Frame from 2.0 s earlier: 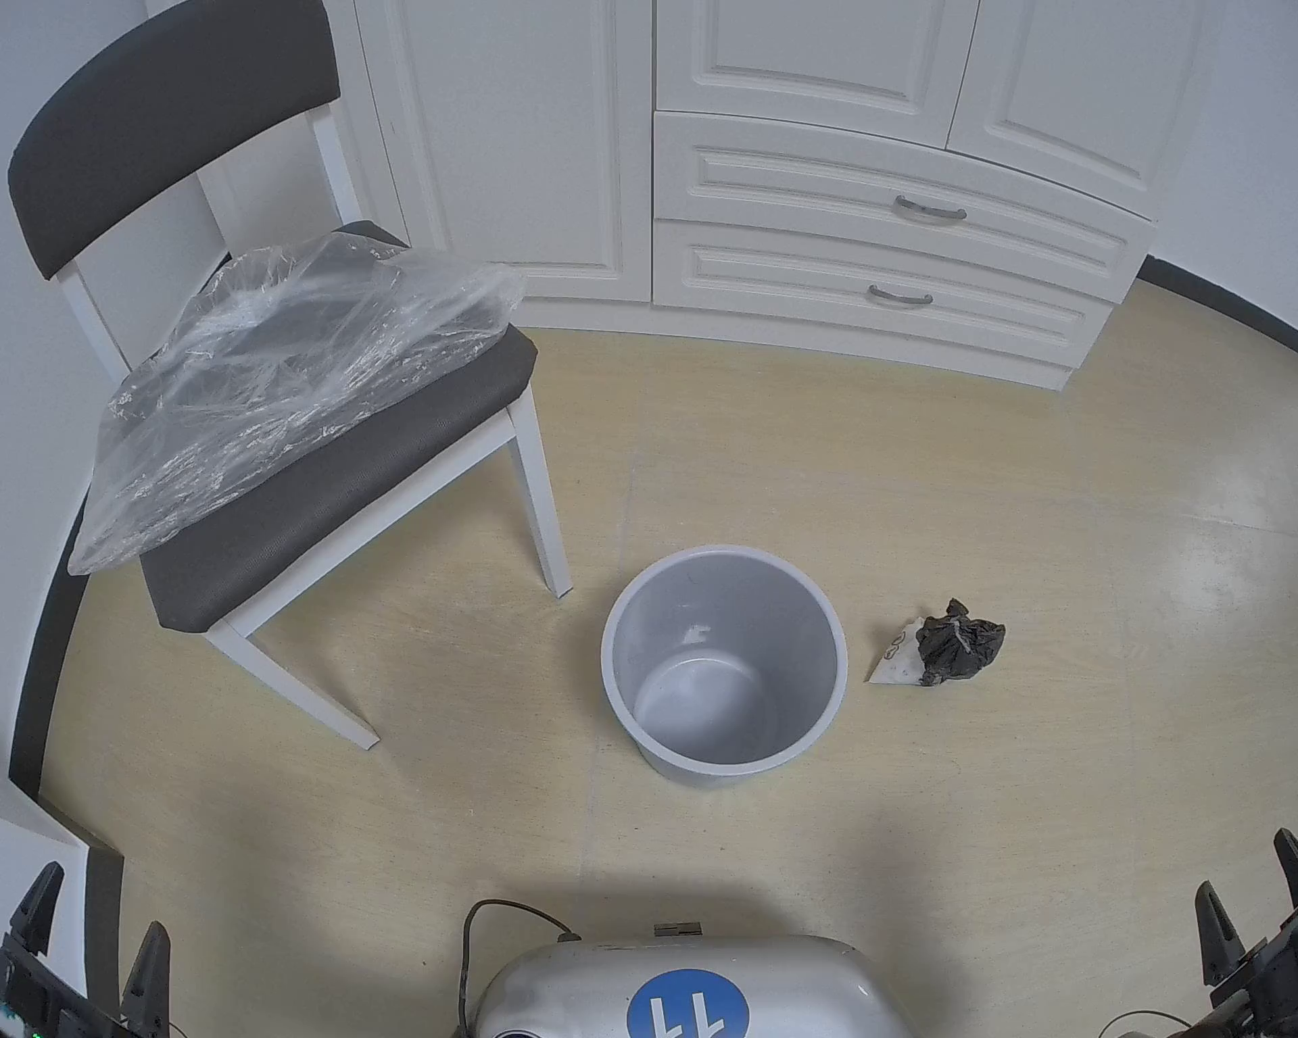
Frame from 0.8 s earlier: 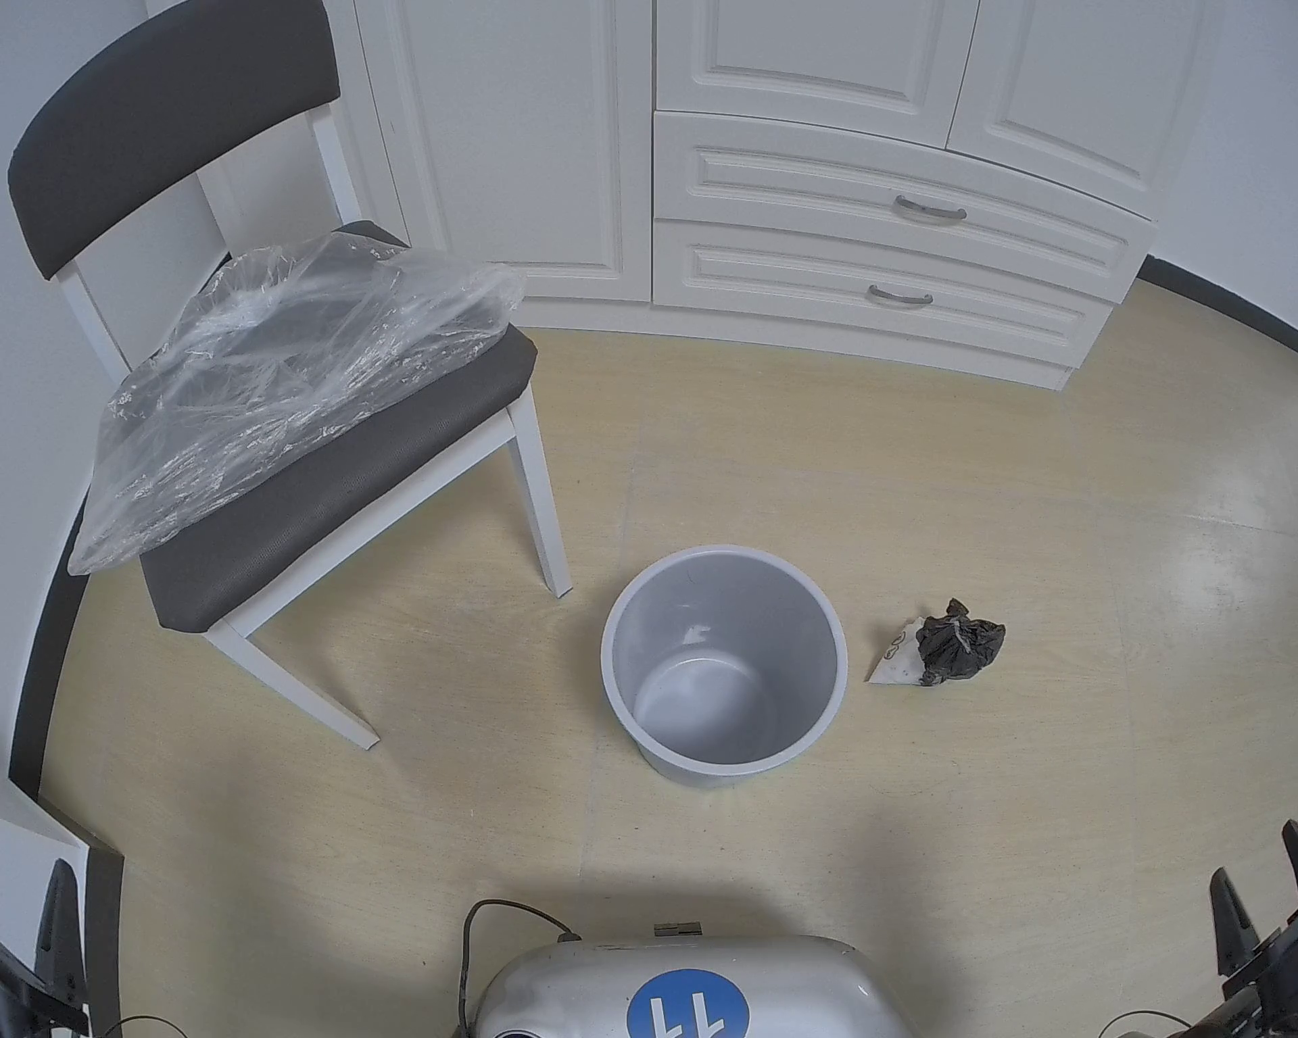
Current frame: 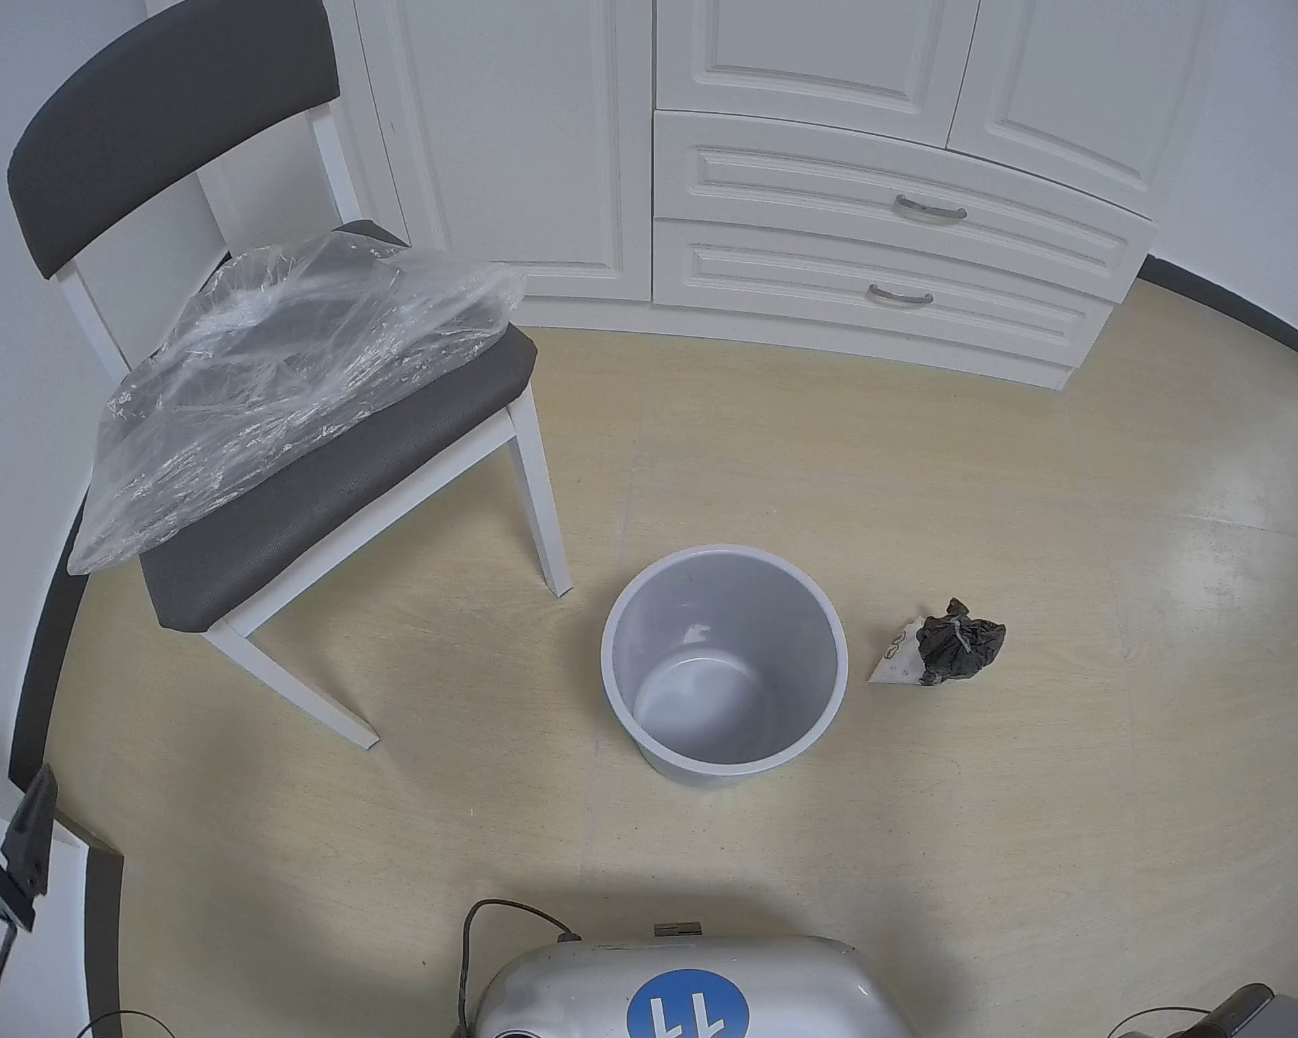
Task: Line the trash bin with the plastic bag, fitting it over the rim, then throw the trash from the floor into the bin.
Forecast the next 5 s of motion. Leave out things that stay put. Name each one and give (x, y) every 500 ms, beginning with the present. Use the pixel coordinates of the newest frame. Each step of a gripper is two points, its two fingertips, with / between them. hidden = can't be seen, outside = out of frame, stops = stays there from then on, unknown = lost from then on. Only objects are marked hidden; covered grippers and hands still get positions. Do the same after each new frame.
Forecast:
clear plastic bag: (290, 381) (290, 381) (290, 381) (290, 379) (292, 378) (290, 370) (291, 365) (292, 363) (294, 363) (297, 362) (312, 359)
robot's left gripper: outside/(47, 768) outside/(52, 594) (1, 511)/(87, 559) (23, 497)/(105, 539) (21, 513)/(101, 552) (17, 480)/(97, 505) (21, 483)/(99, 507) (23, 478)/(99, 470) (39, 494)/(114, 477) (51, 491)/(108, 480) (80, 486)/(84, 486)
robot's right gripper: outside (1271, 398)/outside (1256, 398)/outside (1252, 402)/outside (1258, 396)/outside (1265, 393)/outside (1266, 394)/outside (1269, 393)/outside stops

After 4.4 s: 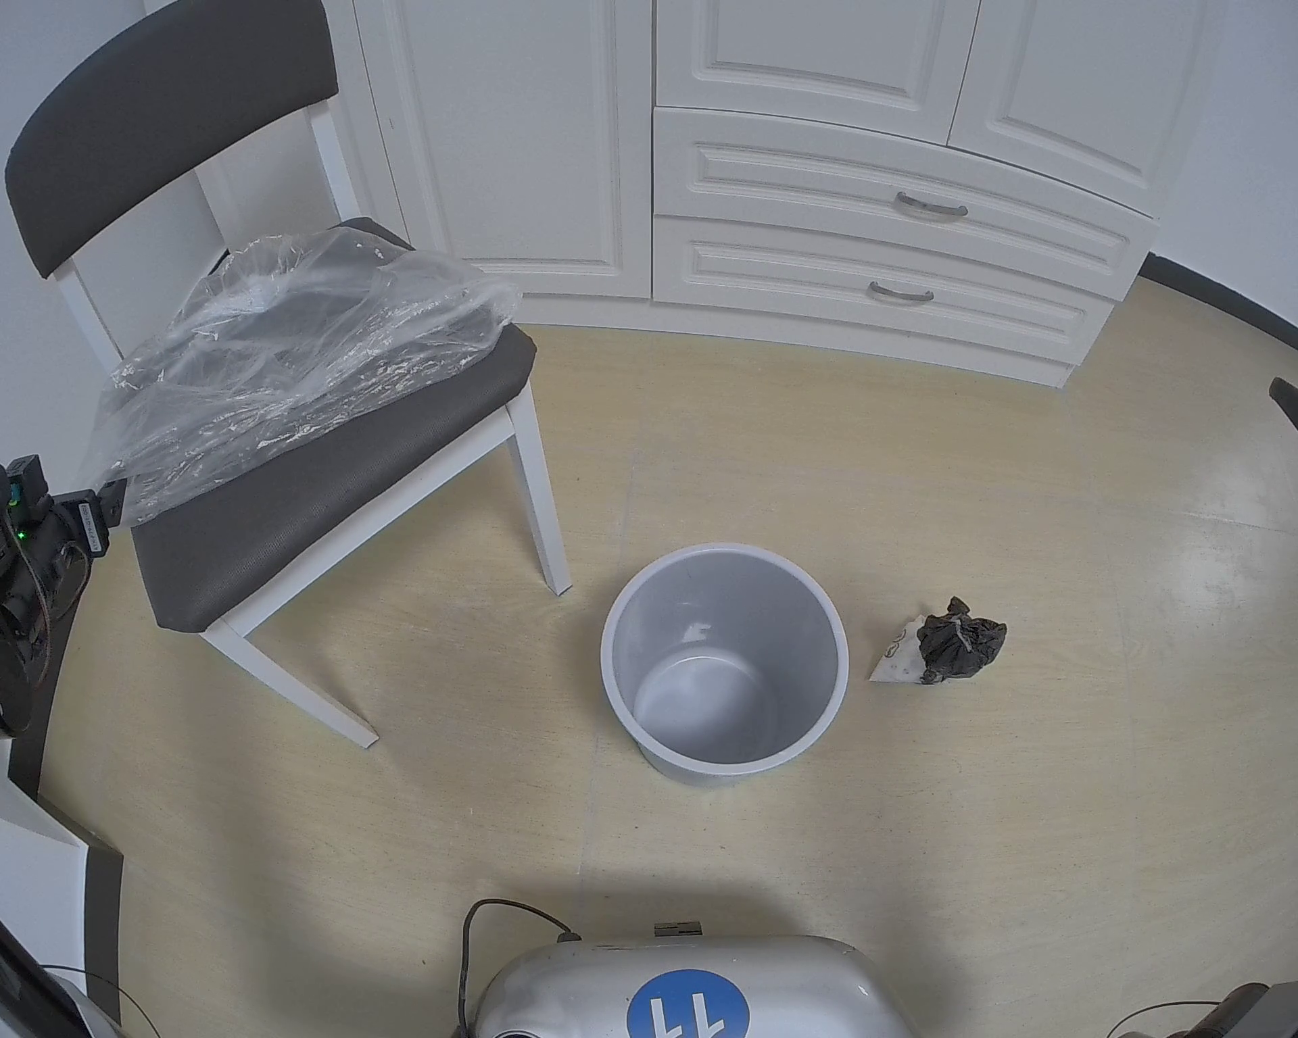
clear plastic bag: (294, 363) (309, 360) (325, 356) (359, 374) (409, 426) (448, 510) (469, 620) (480, 730) (473, 766) (433, 762) (377, 762)
robot's left gripper: (43, 492)/(116, 477) (76, 489)/(81, 489) (129, 451)/(133, 451) (238, 426)/(243, 426) (300, 458)/(306, 460) (351, 545)/(357, 551) (346, 618)/(351, 629) (336, 691)/(341, 706) (284, 695)/(286, 713) (204, 665)/(203, 684) (31, 634)/(22, 656)
robot's right gripper: (1278, 387)/outside (1277, 390)/outside (1254, 368)/outside (1100, 428)/(1196, 460) (1017, 505)/(1128, 513) (956, 594)/(1076, 575) (913, 641)/(1037, 614) (854, 734)/(975, 693) (798, 847)/(915, 781) (792, 900)/(904, 825) (755, 862)/(869, 800)

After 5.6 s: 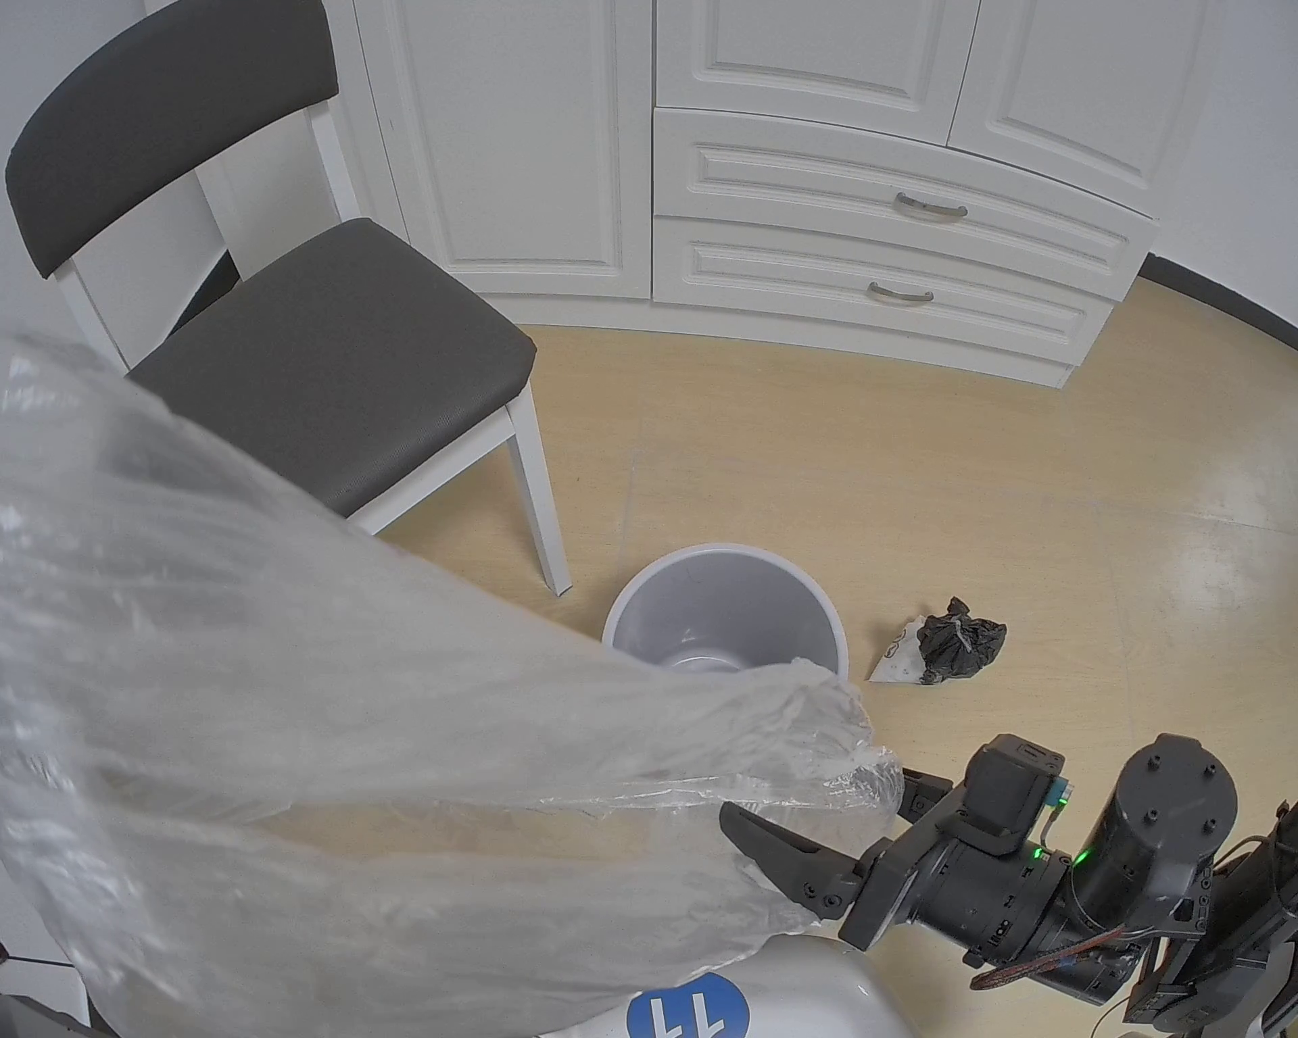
clear plastic bag: (345, 742) (326, 756) (325, 755) (328, 742) (326, 745) (327, 772) (350, 834) (368, 834) (387, 823) (393, 833) (417, 848)
robot's left gripper: outside outside outside outside outside outside outside outside (76, 908)/(75, 937) (105, 973)/(108, 1000) (151, 999)/(155, 1025)
robot's right gripper: (731, 813)/(835, 762) (732, 868)/(828, 805) (728, 857)/(825, 795) (740, 842)/(836, 778) (734, 844)/(831, 778) (774, 832)/(779, 829) (773, 832)/(778, 828) (783, 814)/(788, 811) (800, 764)/(805, 761) stops

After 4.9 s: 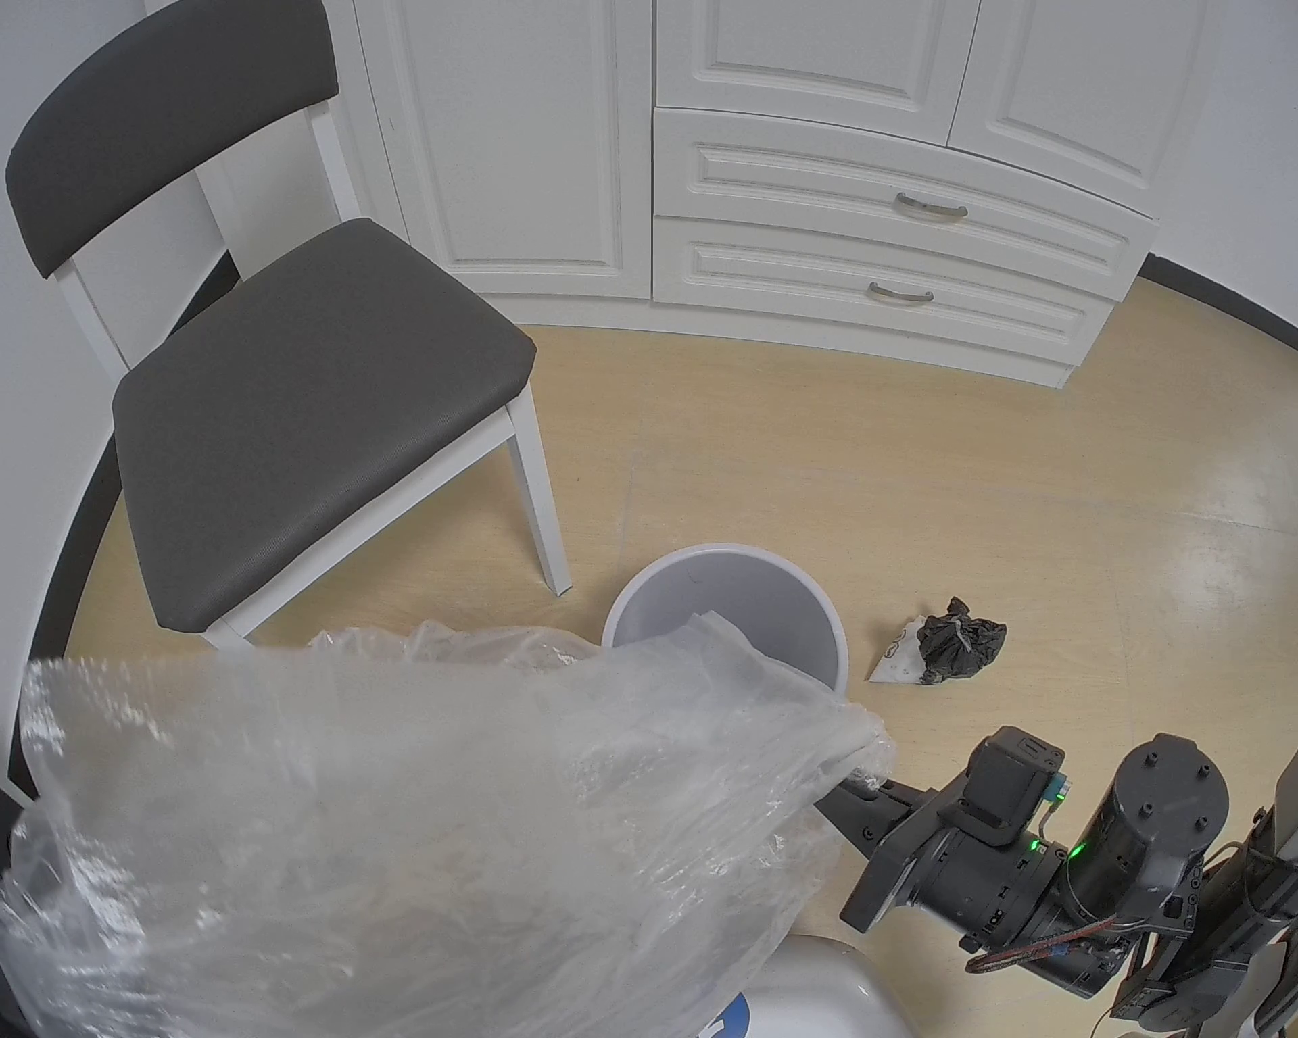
clear plastic bag: (416, 847) (423, 850) (431, 854) (439, 857) (447, 860) (470, 831) (504, 781) (538, 730) (553, 727) (562, 723) (564, 719)
robot's left gripper: (150, 999)/(153, 1025) (176, 1021)/outside (171, 1022)/outside outside outside outside outside outside outside stops
robot's right gripper: (798, 765)/(803, 763) (797, 765)/(803, 763) (799, 763)/(804, 761) (800, 764)/(805, 761) (800, 763)/(806, 760) (833, 677)/(839, 675) (887, 530)/(892, 530) (895, 511)/(900, 511) stops

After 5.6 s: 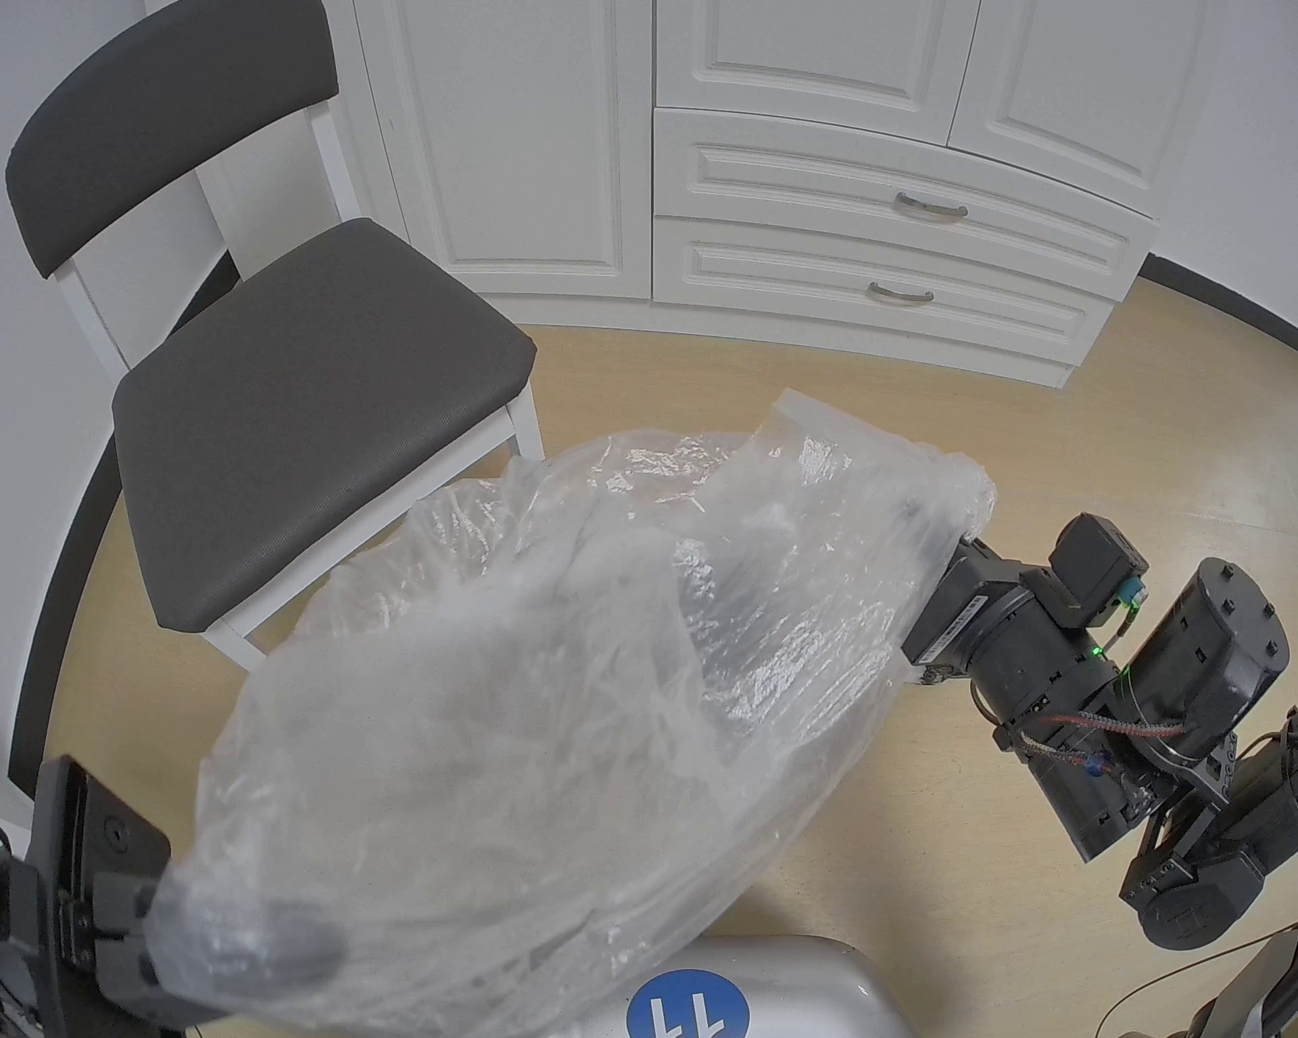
clear plastic bag: (568, 714) (626, 675) (684, 636) (683, 622) (671, 611) (671, 624) (680, 635) (697, 642) (719, 640) (763, 603) (785, 575)
robot's left gripper: (325, 918)/(329, 940) (412, 673)/(418, 682) (424, 661)/(430, 667) (356, 580)/(362, 584) (327, 548)/(333, 551) (306, 539)/(311, 542) (303, 546)/(309, 549) (310, 556)/(316, 559) (357, 556)/(363, 560) (521, 468)/(528, 472) (651, 469)/(659, 471)
robot's right gripper: (907, 498)/(913, 499) (948, 470)/(953, 472) (989, 509)/(995, 510) (1027, 605)/(1033, 603) (1043, 662)/(1049, 659) (1056, 680)/(1061, 677) (1079, 684)/(1084, 680) (1093, 684)/(1099, 681) (1094, 663)/(1100, 659) (1045, 594)/(1050, 591) (896, 563)/(902, 562)

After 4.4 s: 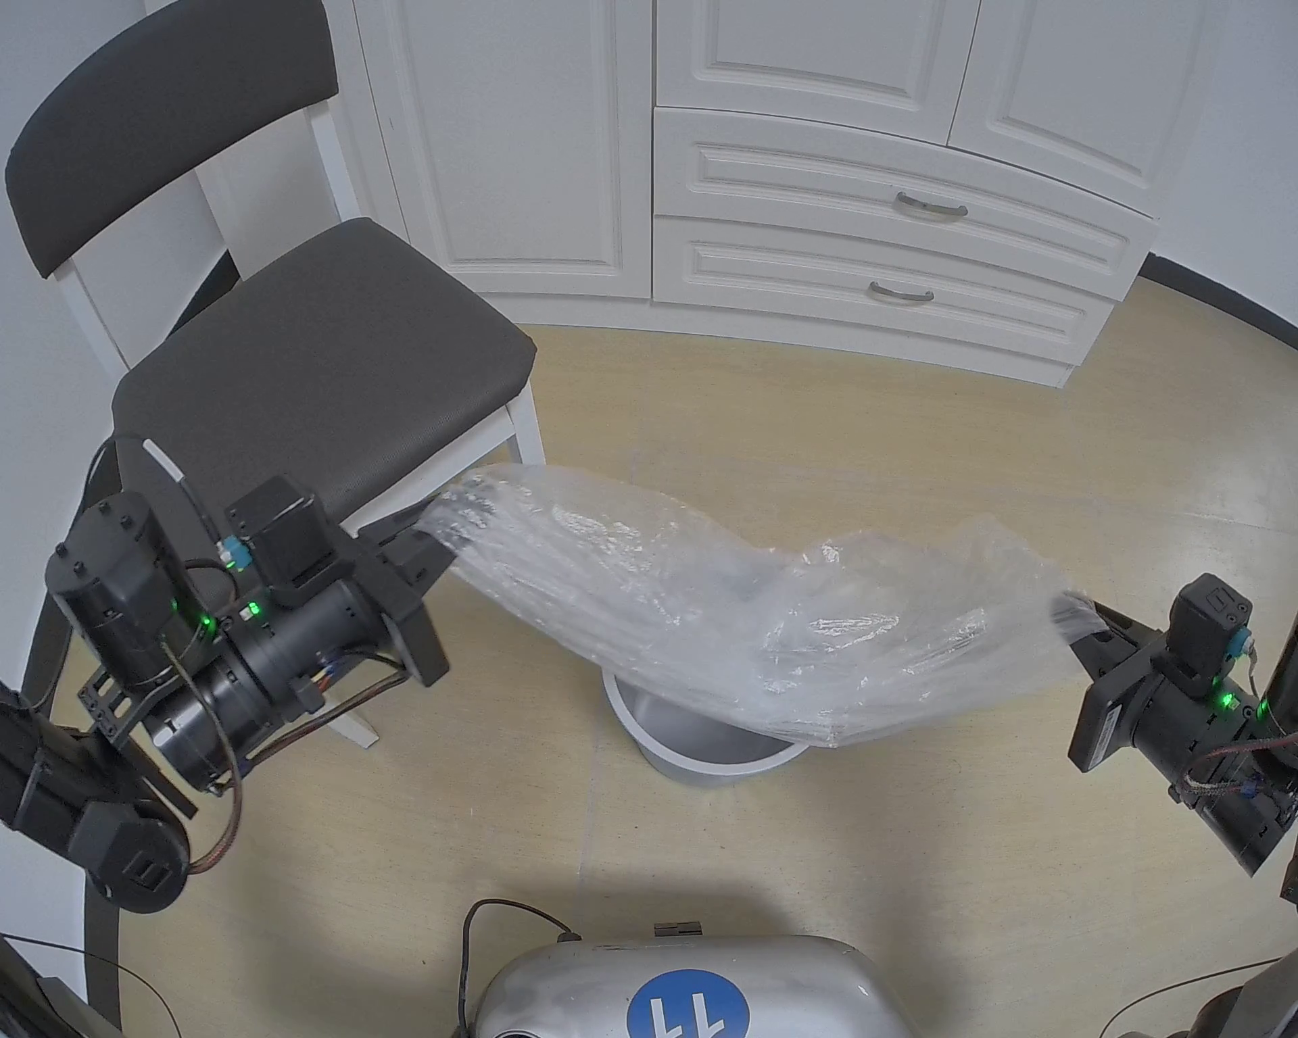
clear plastic bag: (756, 612) (791, 568) (759, 604) (744, 632) (734, 649) (744, 655) (734, 649) (741, 667) (748, 686) (748, 696) (738, 694)
robot's left gripper: (482, 492)/(489, 496) (640, 464)/(648, 466) (671, 501)/(678, 503) (683, 550)/(689, 551) (675, 578)/(680, 579) (630, 571)/(635, 571) (543, 578)/(547, 579) (510, 616)/(515, 618) (509, 649)/(513, 652) (493, 703)/(496, 707) (493, 694)/(497, 698)
robot's right gripper: (1060, 604)/(1066, 601) (922, 566)/(928, 565) (842, 613)/(849, 612) (833, 608)/(838, 608) (852, 611)/(857, 611) (901, 602)/(905, 602) (955, 625)/(959, 624) (987, 684)/(991, 682) (987, 725)/(991, 723) (1000, 768)/(1004, 764) (992, 770)/(996, 767)

